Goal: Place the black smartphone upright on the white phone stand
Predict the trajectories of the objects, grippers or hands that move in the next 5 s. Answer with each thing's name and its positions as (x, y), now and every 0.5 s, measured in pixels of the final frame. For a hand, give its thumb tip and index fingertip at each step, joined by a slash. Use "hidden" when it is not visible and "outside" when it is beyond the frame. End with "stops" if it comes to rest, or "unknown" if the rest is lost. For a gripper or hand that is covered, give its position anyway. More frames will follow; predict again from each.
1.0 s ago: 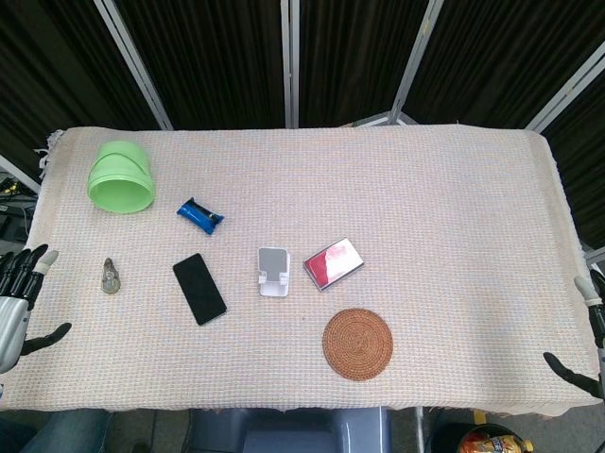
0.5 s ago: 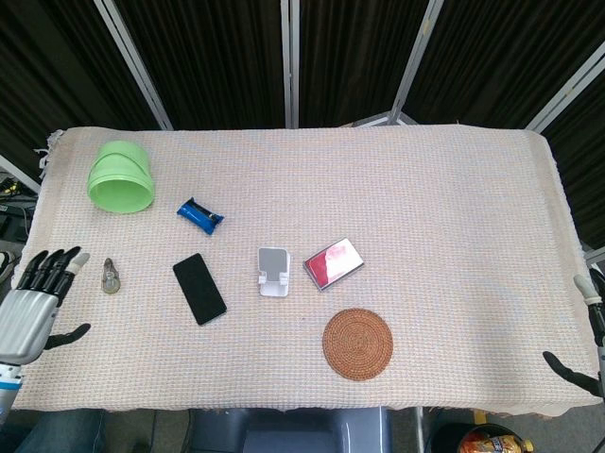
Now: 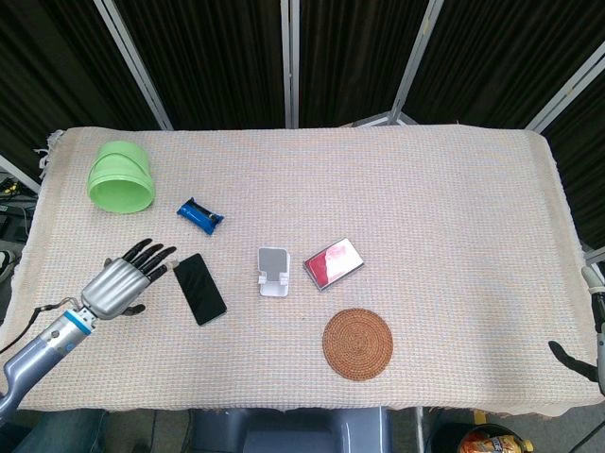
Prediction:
black smartphone: (199, 289) (199, 289) (199, 289) (199, 288) (209, 270) (234, 230) (259, 236) (271, 246) (275, 251) stops
left robot hand: (144, 307)/(177, 263) (170, 308)/(207, 279) (183, 308)/(219, 284) (187, 308)/(223, 286) (197, 290)/(233, 277) (223, 248)/(259, 258) (240, 250)/(281, 267) (249, 258)/(292, 277) (252, 261)/(296, 281) (251, 261)/(298, 282) (253, 255)/(310, 284)
right robot hand: (550, 343)/(584, 269) (548, 339)/(581, 267) (556, 339)/(590, 267) (561, 340)/(596, 267) (562, 341)/(601, 268) (563, 342)/(603, 269) (566, 341)/(603, 269) (569, 341)/(603, 270) (573, 342)/(603, 270) stops

